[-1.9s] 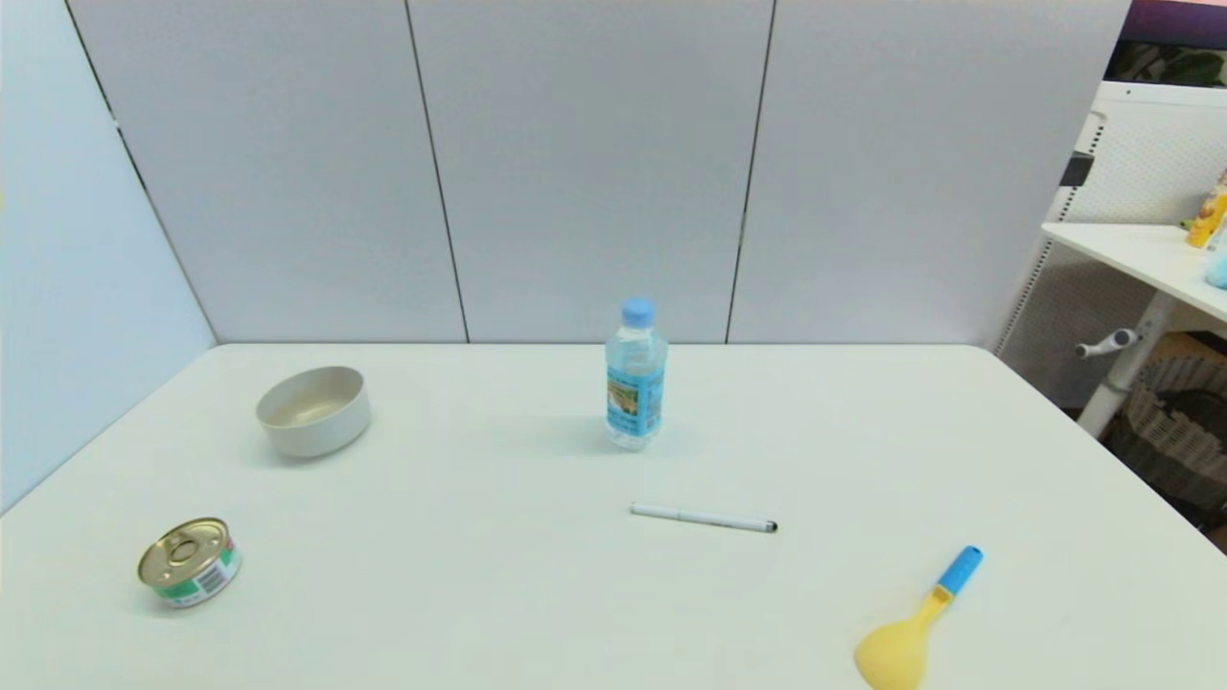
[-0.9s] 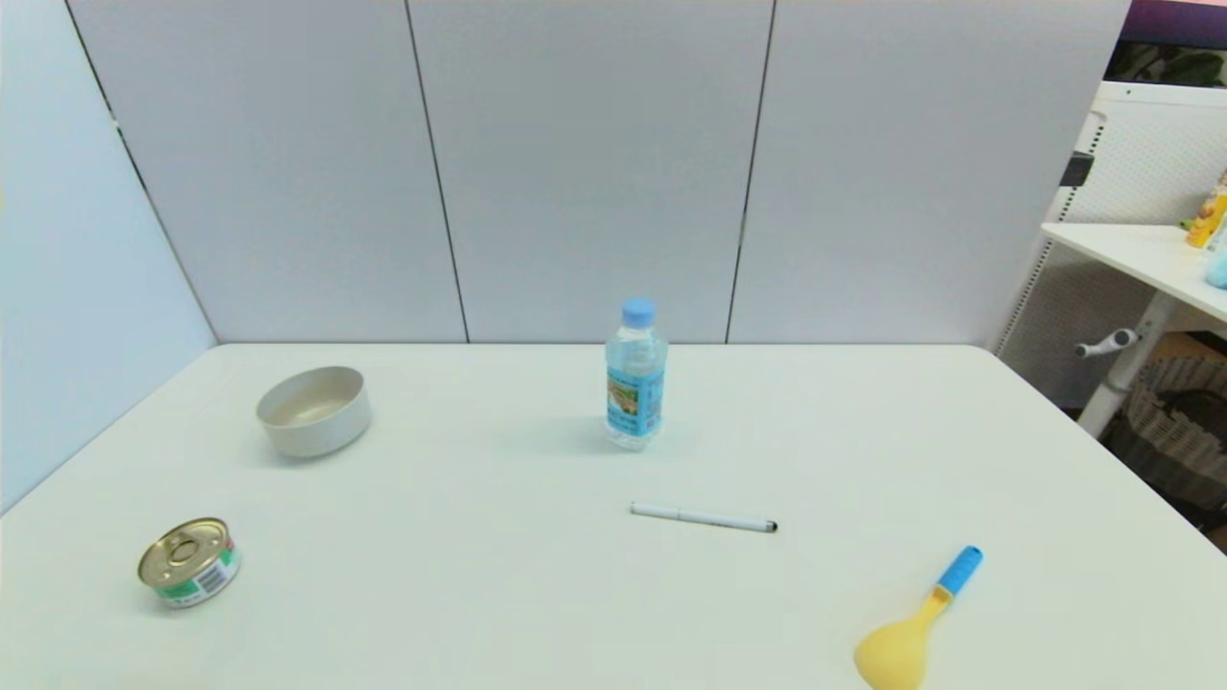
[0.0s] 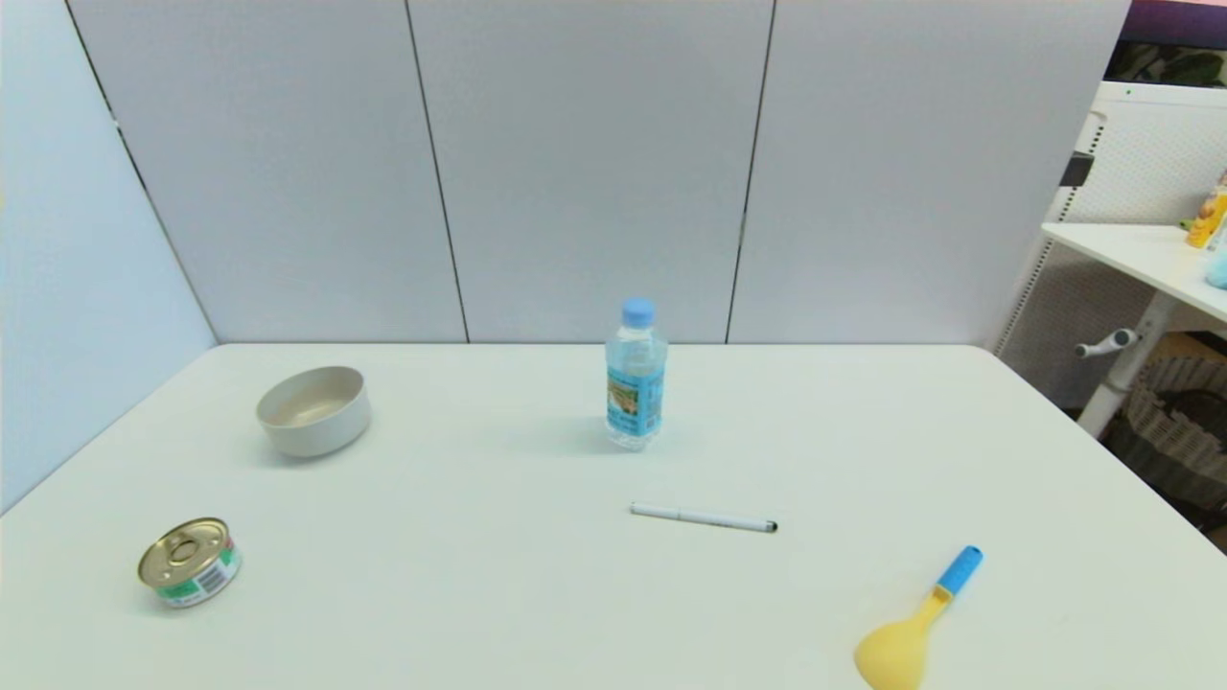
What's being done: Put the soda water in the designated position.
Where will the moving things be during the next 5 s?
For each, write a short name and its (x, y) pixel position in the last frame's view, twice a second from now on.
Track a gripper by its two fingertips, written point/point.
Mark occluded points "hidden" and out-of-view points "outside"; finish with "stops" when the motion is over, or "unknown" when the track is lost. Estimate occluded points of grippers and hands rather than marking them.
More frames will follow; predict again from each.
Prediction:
robot's left gripper: outside outside/(112, 189) (391, 158)/(508, 195) (556, 246)/(653, 280) (588, 324)/(677, 358) (603, 354)/(686, 388) (619, 361)/(698, 393) (613, 359)/(691, 385) (621, 354)/(698, 377) (610, 353)/(685, 373) (620, 356)/(666, 368)

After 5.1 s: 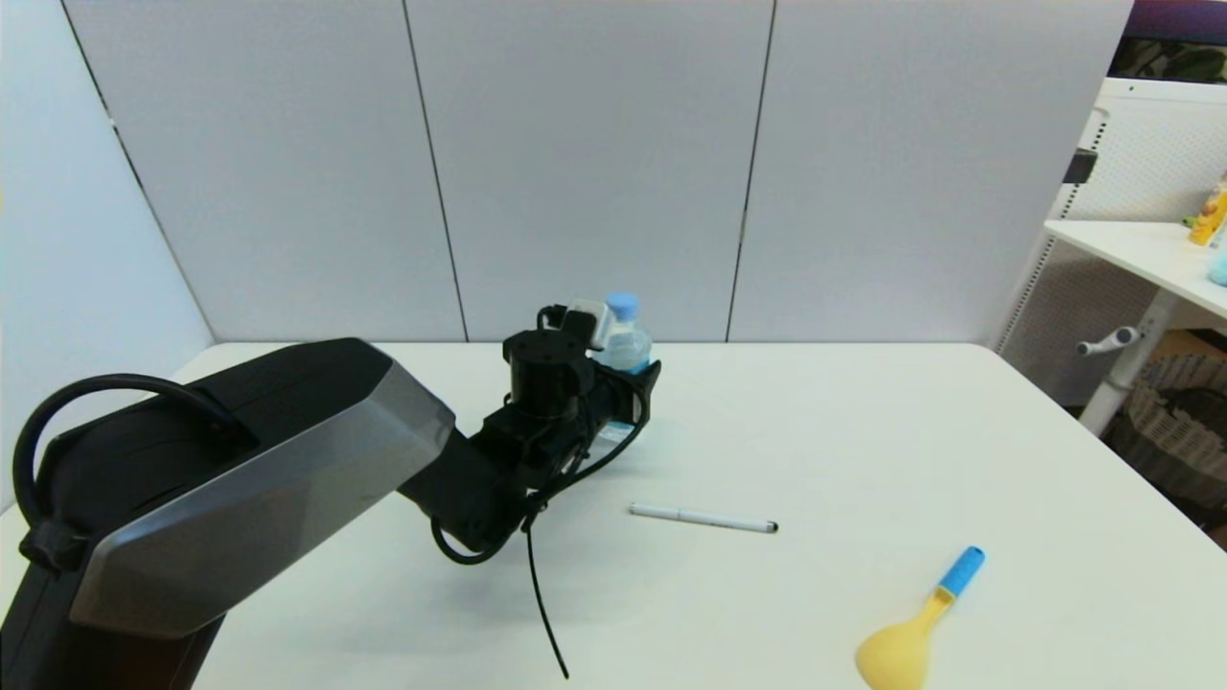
clear water bottle with blue cap and label: (621, 372) (621, 362) (612, 342) (541, 316) (433, 323) (419, 355) (410, 378) (408, 389) (407, 400) stops
robot's left gripper: (623, 356)/(664, 367) (628, 353)/(664, 362) (624, 324)/(662, 333) (553, 300)/(594, 309) (420, 305)/(465, 313) (413, 339)/(456, 346) (407, 364)/(450, 369) (393, 382)/(437, 384) (391, 385)/(445, 388) (378, 373)/(455, 378) (311, 299)/(413, 303)

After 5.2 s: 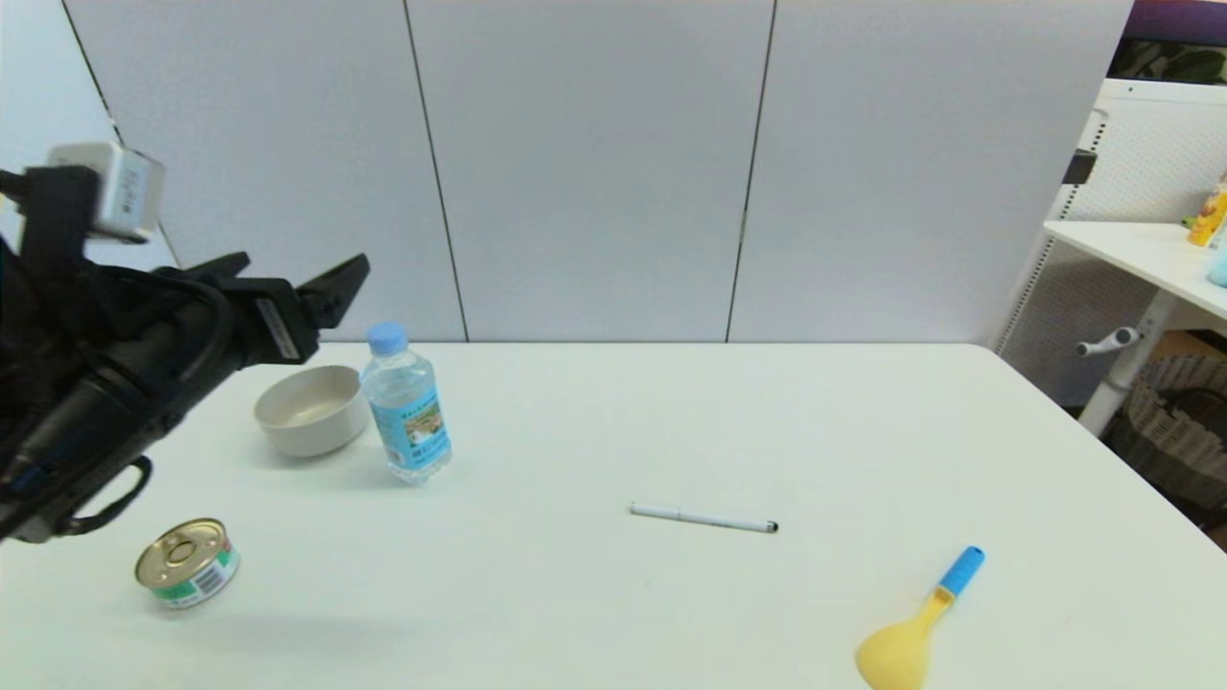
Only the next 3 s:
robot's left gripper: (246, 256)/(366, 259) outside/(75, 366) outside outside outside stops

